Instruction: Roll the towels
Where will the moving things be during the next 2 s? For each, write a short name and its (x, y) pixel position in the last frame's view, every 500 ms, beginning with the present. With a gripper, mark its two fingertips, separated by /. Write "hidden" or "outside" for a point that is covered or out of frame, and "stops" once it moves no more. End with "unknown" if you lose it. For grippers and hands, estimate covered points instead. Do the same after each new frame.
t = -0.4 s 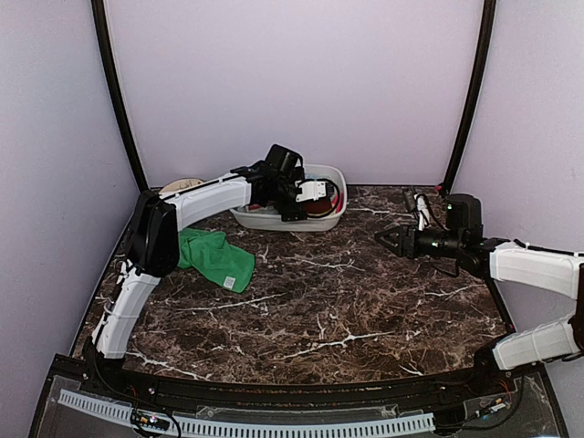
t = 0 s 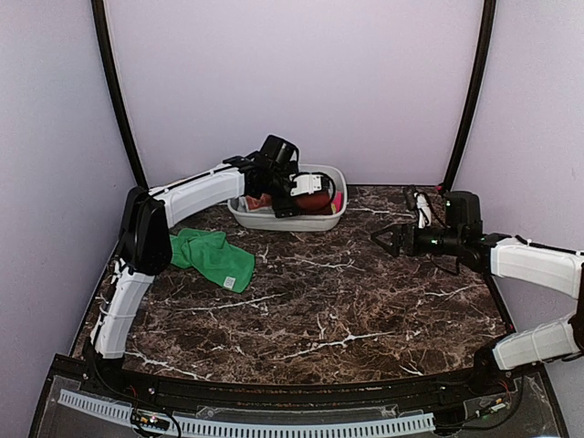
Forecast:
robot's left gripper: (295, 176)/(298, 210) (137, 176)/(164, 190) (147, 241)/(174, 249) (145, 230)/(173, 234) (140, 232)/(168, 238)
robot's right gripper: (372, 237)/(393, 232) (415, 224)/(446, 226) (451, 241)/(485, 247) (453, 233)/(485, 240) (439, 228)/(470, 230)

